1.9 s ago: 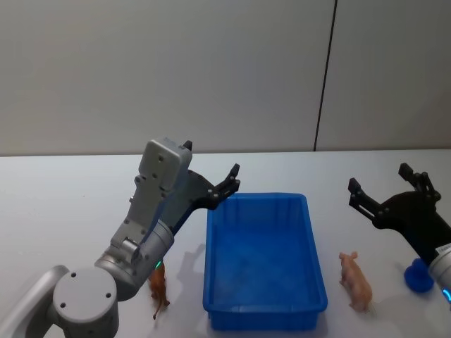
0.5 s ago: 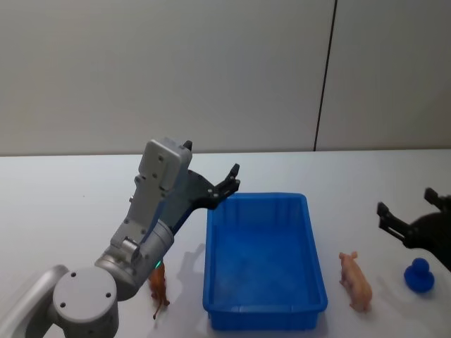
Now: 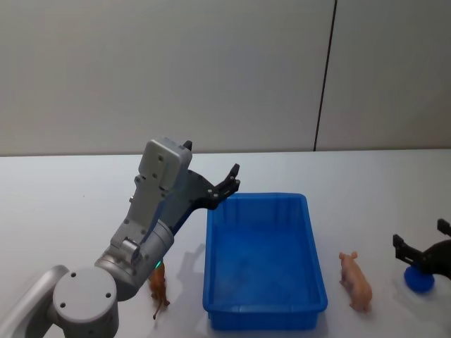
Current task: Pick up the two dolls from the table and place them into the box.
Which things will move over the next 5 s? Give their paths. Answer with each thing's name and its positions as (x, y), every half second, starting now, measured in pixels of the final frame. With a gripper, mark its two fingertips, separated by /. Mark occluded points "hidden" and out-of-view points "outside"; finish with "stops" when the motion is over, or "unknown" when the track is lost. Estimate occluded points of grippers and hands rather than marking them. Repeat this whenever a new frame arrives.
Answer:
blue round toy: (419, 276) (419, 276) (419, 276) (419, 276) (417, 268) (402, 239) (357, 208) (312, 204) (279, 217) (257, 247) (240, 271)
robot's right gripper: (395, 239)/(437, 224) (388, 259)/(427, 243) (385, 269)/(423, 254) (392, 274)/(421, 263) (402, 267)/(418, 261) (391, 234)/(404, 229) (345, 197)/(354, 193) (289, 198)/(296, 194) (260, 213)/(279, 201) (253, 214)/(286, 195) (289, 220)/(322, 202)

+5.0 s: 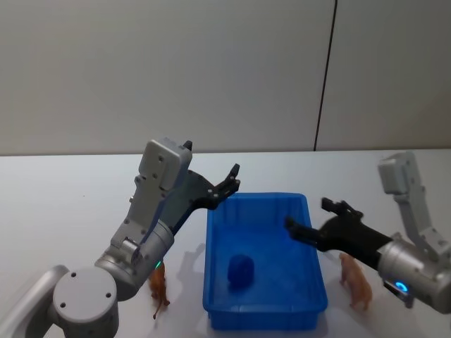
pink toy pig: (356, 282) (356, 282) (356, 282) (356, 282) (356, 274) (355, 257) (348, 236) (318, 207) (299, 209) (286, 233) (274, 257)
robot's right gripper: (289, 220)/(322, 202) (324, 239)/(359, 221) (337, 260)/(372, 242) (341, 282)/(376, 265) (346, 286)/(368, 275) (350, 277)/(363, 271) (348, 239)/(361, 233) (318, 204)/(331, 197) (281, 209)/(298, 198) (273, 214)/(304, 194) (309, 213)/(344, 195)

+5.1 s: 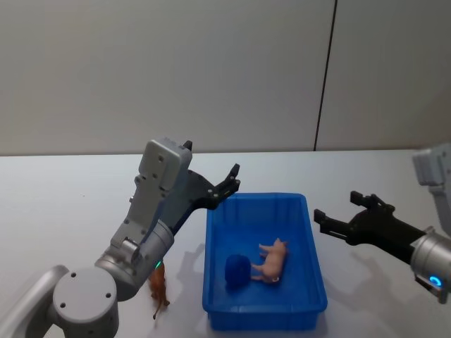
brown toy lion: (156, 274) (156, 274) (156, 274) (156, 274) (156, 274) (156, 274) (158, 271) (161, 264) (162, 253) (191, 245) (220, 238)
robot's left gripper: (190, 140)/(235, 163) (182, 145)/(227, 167) (148, 180)/(195, 195) (123, 215)/(171, 225) (123, 241)/(169, 249) (133, 259)/(176, 267) (144, 267)/(176, 273) (150, 270)/(164, 273) (144, 252)/(158, 255) (153, 208)/(167, 212) (204, 182)/(217, 188)
robot's right gripper: (317, 213)/(352, 195) (335, 214)/(370, 196) (340, 214)/(375, 197) stops

